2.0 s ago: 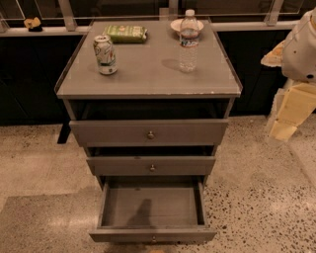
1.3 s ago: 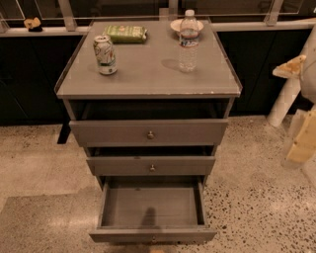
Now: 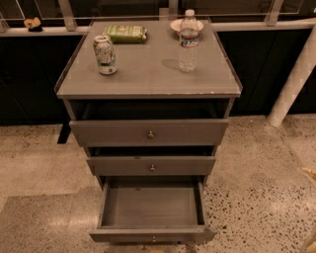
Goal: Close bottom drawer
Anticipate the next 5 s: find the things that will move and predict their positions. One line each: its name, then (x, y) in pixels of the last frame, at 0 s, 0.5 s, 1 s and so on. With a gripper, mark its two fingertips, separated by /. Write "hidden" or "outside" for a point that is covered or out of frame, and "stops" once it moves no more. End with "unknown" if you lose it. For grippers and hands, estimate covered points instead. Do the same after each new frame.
robot gripper with yellow fingers: (302, 169)/(304, 251) (289, 189)/(293, 251) (277, 202)/(280, 251) (265, 211)/(266, 251) (260, 213)/(260, 251) (263, 230)/(264, 251) (260, 248)/(262, 251) outside outside (227, 250)/(236, 251) (220, 251)/(231, 251)

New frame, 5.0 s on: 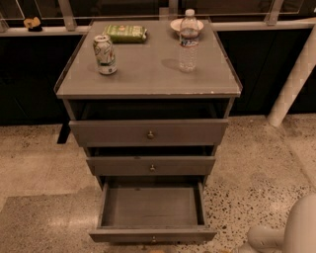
gray wooden drawer with knob: (154, 209) (154, 209) (154, 209) (154, 209) (154, 209) (154, 208) (154, 204) (154, 202) (154, 196) (154, 192) (154, 192)
robot gripper with yellow fingers: (220, 251)/(231, 251) outside outside (206, 242)/(220, 251) (204, 238)/(220, 251) (203, 233)/(220, 251) (203, 228)/(221, 251) (202, 224)/(219, 250) (196, 210)/(213, 241) (193, 200)/(210, 235) (194, 197)/(211, 234)

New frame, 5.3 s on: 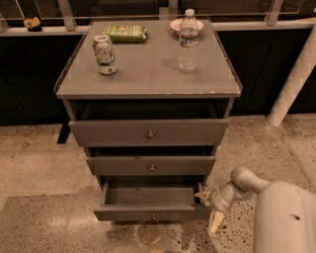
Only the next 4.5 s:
gray wooden drawer with knob: (154, 192) (154, 192) (154, 192) (154, 192) (154, 192) (154, 192) (153, 191) (153, 183) (153, 181) (153, 178)
robot gripper with yellow fingers: (195, 195)/(211, 233) (200, 200)/(215, 241) (204, 203)/(217, 246) (211, 213)/(222, 251) (210, 217)/(220, 251) (204, 217)/(215, 251) (199, 213)/(208, 242) (198, 203)/(204, 234) (197, 200)/(203, 232) (194, 194)/(198, 224)

